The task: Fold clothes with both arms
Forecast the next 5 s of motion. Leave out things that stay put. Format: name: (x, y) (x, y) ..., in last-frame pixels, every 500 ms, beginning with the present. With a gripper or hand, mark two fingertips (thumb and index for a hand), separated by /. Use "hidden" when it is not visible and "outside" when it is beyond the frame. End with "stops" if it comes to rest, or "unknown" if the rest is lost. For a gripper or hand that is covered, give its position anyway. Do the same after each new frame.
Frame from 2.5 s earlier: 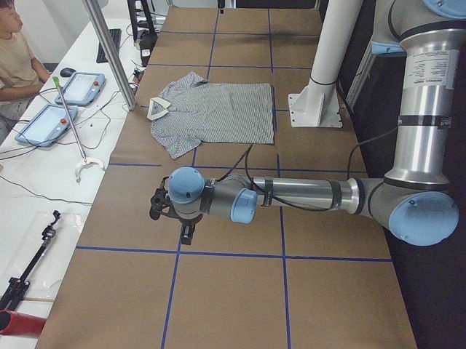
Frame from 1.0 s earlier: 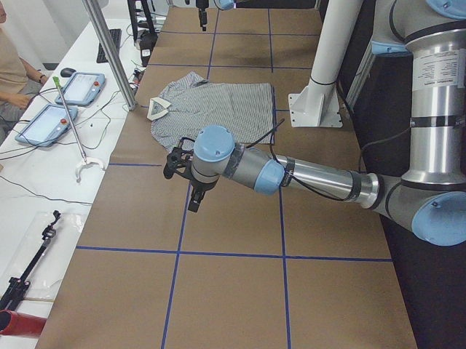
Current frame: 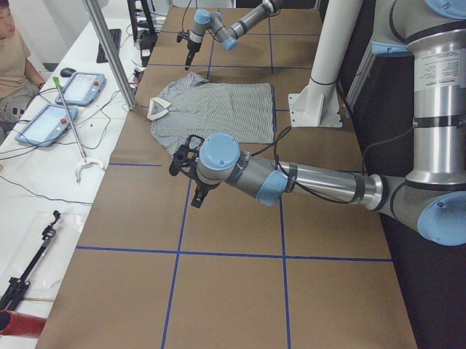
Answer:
hand on the left: outside outside outside (38, 88)/(41, 90) (38, 89)/(40, 92) (37, 90)/(40, 93) (38, 90)/(41, 93) (38, 90)/(41, 93) (53, 70)/(58, 72) (68, 50)/(74, 51) (70, 56)/(75, 56)
hand on the right: (41, 86)/(42, 91) (40, 85)/(41, 90) (38, 84)/(40, 89) (38, 83)/(39, 88) (42, 80)/(43, 86) (46, 78)/(47, 83) (47, 77)/(48, 82) (46, 78)/(48, 82) (59, 63)/(61, 68) (72, 48)/(75, 53) (71, 48)/(72, 52)
robot's left gripper: (197, 200)/(208, 176) (196, 199)/(208, 175) (196, 198)/(208, 174) (196, 198)/(208, 174) (196, 198)/(208, 174) (191, 198)/(203, 175) (168, 183)/(176, 162) (164, 162)/(168, 145) (167, 160)/(170, 147) (173, 161)/(175, 150) (174, 161)/(176, 152)
robot's right gripper: (186, 70)/(189, 65) (190, 74)/(192, 68) (192, 73)/(193, 70) (191, 73)/(191, 73) (187, 83)/(187, 83) (182, 88)/(182, 88) (180, 89)/(181, 86) (179, 79)/(182, 72) (183, 68)/(185, 62) stops

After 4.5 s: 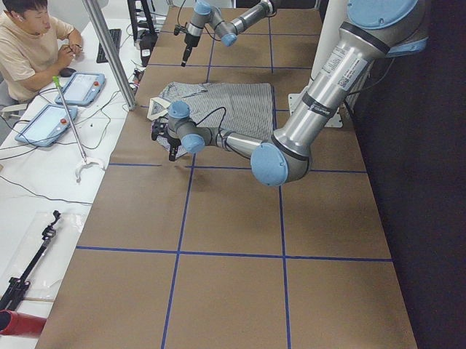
black computer mouse: (68, 72) (69, 69) (70, 66) (78, 65) (92, 67) stops
hand on the left: (68, 49)/(74, 51) (70, 56)/(75, 56) (71, 63)/(76, 61) (75, 64)/(80, 62) (81, 56)/(87, 58) (77, 55)/(82, 57) (74, 55)/(79, 56) (76, 56)/(81, 57) (78, 56)/(83, 57) (81, 55)/(87, 56) (81, 54)/(87, 54)
robot's left gripper: (173, 161)/(175, 150) (174, 161)/(176, 152) (174, 160)/(176, 153) (174, 162)/(176, 155) (175, 155)/(175, 155) (174, 137)/(174, 137) (178, 121)/(178, 121) (178, 122)/(178, 121) (187, 117)/(187, 106) (196, 116)/(196, 104) (196, 117)/(196, 105)
robot's right gripper: (183, 66)/(185, 61) (183, 66)/(185, 60) (183, 66)/(186, 60) (183, 66)/(186, 60) (183, 66)/(186, 60) (183, 66)/(186, 60) (184, 67)/(187, 61) (186, 70)/(188, 65) (194, 74)/(196, 70) (226, 76)/(228, 72) (254, 80)/(258, 74)

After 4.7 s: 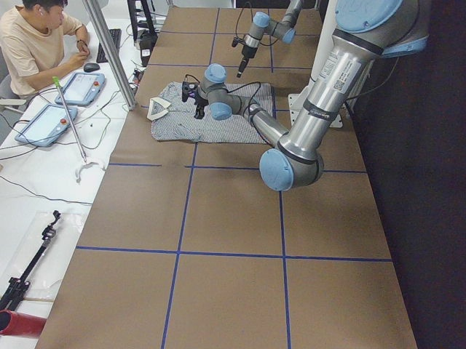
robot's left gripper: (196, 117)/(196, 105) (196, 118)/(196, 105) (196, 118)/(196, 106) (196, 120)/(196, 107) (196, 121)/(196, 108) (196, 121)/(196, 108) (197, 122)/(197, 109) (197, 122)/(197, 110) (209, 122)/(207, 109) (244, 131)/(241, 119) (265, 139)/(261, 128)
robot's right gripper: (237, 77)/(240, 72) (258, 81)/(262, 76) (263, 86)/(267, 80) (265, 86)/(267, 83) (265, 86)/(267, 83) (266, 86)/(268, 82) (267, 85)/(268, 84) (268, 85)/(268, 84) stops

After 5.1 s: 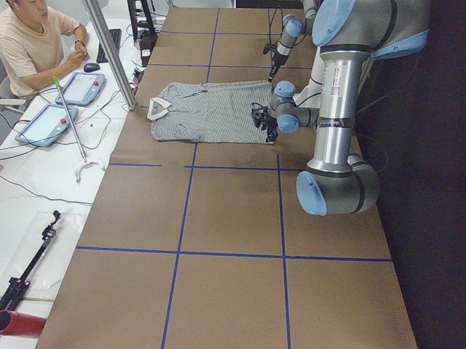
striped polo shirt: (213, 112) (213, 112) (213, 112) (213, 111) (213, 111) (212, 111) (211, 112) (209, 112) (206, 112) (203, 112) (202, 112)
robot's left gripper: (266, 141)/(263, 130) (269, 144)/(265, 134) (274, 145)/(271, 136) (273, 142)/(273, 141) (278, 127)/(278, 127) (291, 113)/(291, 113) (248, 113)/(248, 113) (198, 130)/(198, 129) (178, 138)/(178, 138) (176, 141)/(176, 139) (176, 141)/(176, 135)
robot's right gripper: (269, 81)/(269, 81) (269, 82)/(269, 81) (269, 81)/(269, 81) (269, 81)/(269, 81) (272, 78)/(272, 78) (282, 63)/(282, 63) (253, 71)/(253, 71) (214, 72)/(214, 72) (196, 77)/(196, 77) stops

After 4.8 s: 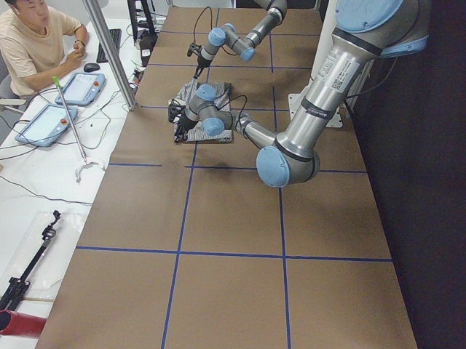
robot's right gripper: (195, 78)/(195, 77) (192, 80)/(194, 76) (202, 80)/(204, 76) (223, 83)/(224, 79) (224, 86)/(225, 81) (224, 87)/(225, 83) (225, 85)/(225, 85) (231, 79)/(231, 79) (240, 79)/(240, 79) (237, 81)/(237, 80) (236, 79)/(237, 75)

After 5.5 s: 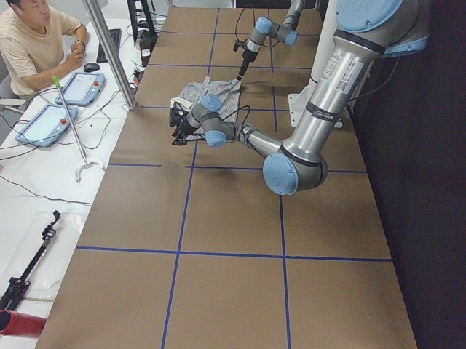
striped polo shirt: (208, 108) (208, 108) (208, 108) (211, 107) (220, 104) (228, 101) (241, 98) (257, 95) stops
robot's left gripper: (173, 144)/(174, 136) (173, 144)/(173, 136) (173, 144)/(173, 136) (173, 144)/(173, 137) (173, 145)/(173, 137) (173, 144)/(174, 136) (174, 140)/(174, 132) (186, 121)/(186, 113) (222, 117)/(221, 108) (244, 120)/(243, 112) (247, 121)/(247, 114)
robot's right gripper: (238, 80)/(240, 74) (242, 83)/(243, 78) (241, 84)/(242, 79) (240, 85)/(240, 81) (239, 83)/(239, 83) (253, 73)/(253, 73) (283, 73)/(283, 73) (293, 71)/(293, 69) (270, 59)/(270, 55) (246, 59)/(247, 55) (243, 59)/(244, 55)

